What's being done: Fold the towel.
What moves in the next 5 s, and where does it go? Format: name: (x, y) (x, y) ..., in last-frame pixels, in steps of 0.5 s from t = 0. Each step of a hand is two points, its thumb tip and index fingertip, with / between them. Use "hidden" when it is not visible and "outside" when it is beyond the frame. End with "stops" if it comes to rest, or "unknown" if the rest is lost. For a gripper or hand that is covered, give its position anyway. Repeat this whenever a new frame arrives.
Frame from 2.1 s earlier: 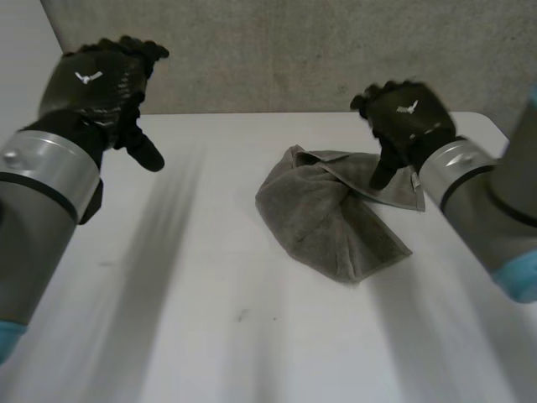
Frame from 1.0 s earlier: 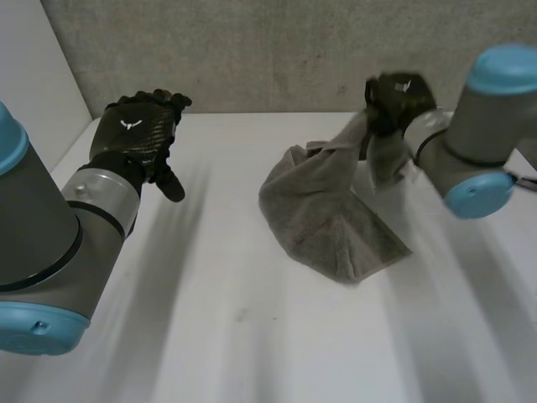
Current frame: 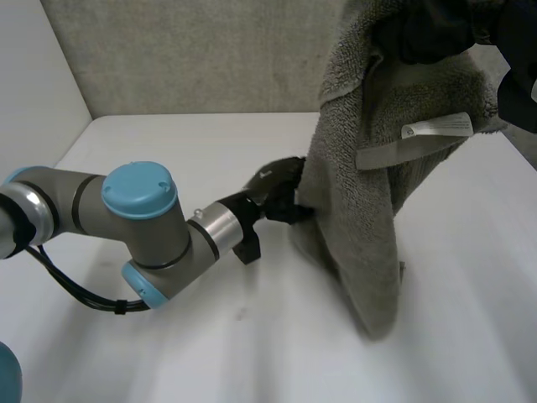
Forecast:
gray towel: (382, 151) (312, 211) (282, 253) (279, 275) (276, 276) (279, 261) (281, 244) (281, 234) stops
left robot hand: (306, 213)/(317, 198) (216, 243)/(233, 217) (180, 259)/(204, 204) (176, 267)/(203, 197) (174, 271)/(194, 242) (170, 243)/(184, 228) (161, 241)/(174, 225) (153, 268)/(166, 251) (152, 243)/(174, 193) (156, 258)/(174, 226) (147, 275)/(165, 249)
right robot hand: (399, 50)/(378, 35) (373, 168)/(352, 144) (374, 251)/(349, 210) (395, 299)/(362, 233) (402, 322)/(368, 248) (398, 274)/(375, 227) (395, 244)/(375, 214) (393, 259)/(368, 230) (397, 269)/(371, 238) (407, 271)/(381, 239) (407, 271)/(382, 238)

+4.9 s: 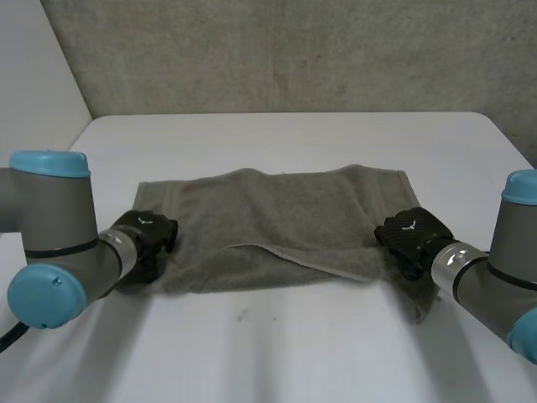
gray towel: (279, 233) (277, 235) (289, 217) (301, 231) (294, 142) (291, 111) (301, 174) (309, 223) (306, 214) (302, 212) (291, 214)
left robot hand: (151, 277)/(169, 249) (132, 264)/(146, 249) (66, 181)/(82, 157) (99, 169)/(113, 149) (116, 114)/(128, 95) (107, 102)/(118, 82) (116, 160)/(128, 142) (124, 208)/(135, 191) (122, 210)/(132, 193) (116, 210)/(126, 193) (89, 204)/(103, 186)
right robot hand: (407, 272)/(381, 239) (409, 265)/(384, 233) (453, 193)/(425, 159) (445, 184)/(423, 155) (429, 154)/(410, 126) (433, 174)/(412, 138) (439, 257)/(417, 210) (440, 328)/(417, 272) (445, 315)/(427, 264) (457, 277)/(438, 239) (503, 220)/(482, 193)

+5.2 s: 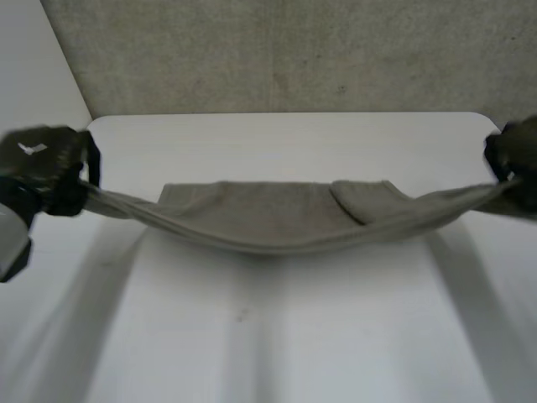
gray towel: (287, 215) (284, 167) (281, 113) (279, 162) (277, 212) (276, 239) (277, 233) (279, 227) stops
left robot hand: (79, 201)/(93, 184) (57, 107)/(74, 87) (71, 27)/(86, 8) (78, 101)/(92, 84) (85, 176)/(98, 160) (95, 216)/(109, 190) (109, 204)/(124, 153) (122, 192)/(139, 117) (130, 209)/(138, 126) (134, 218)/(141, 137) (136, 222)/(143, 140)
right robot hand: (522, 197)/(500, 175) outside outside outside outside (457, 217)/(437, 187) (447, 203)/(429, 153) (437, 190)/(421, 120) (444, 246)/(431, 194) (439, 257)/(429, 216) (487, 242)/(480, 218)

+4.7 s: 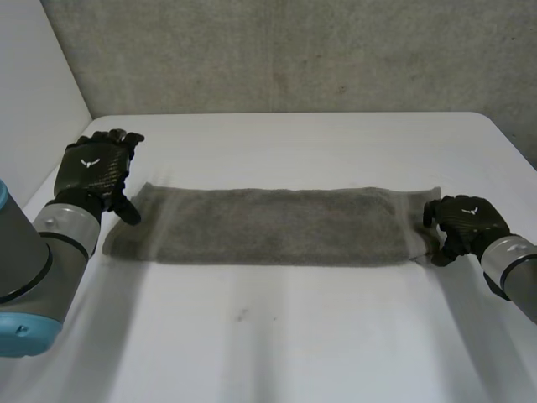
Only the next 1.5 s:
right robot hand: (437, 260)/(428, 223) (493, 237)/(487, 214) (449, 244)/(443, 205) (433, 257)/(425, 218)

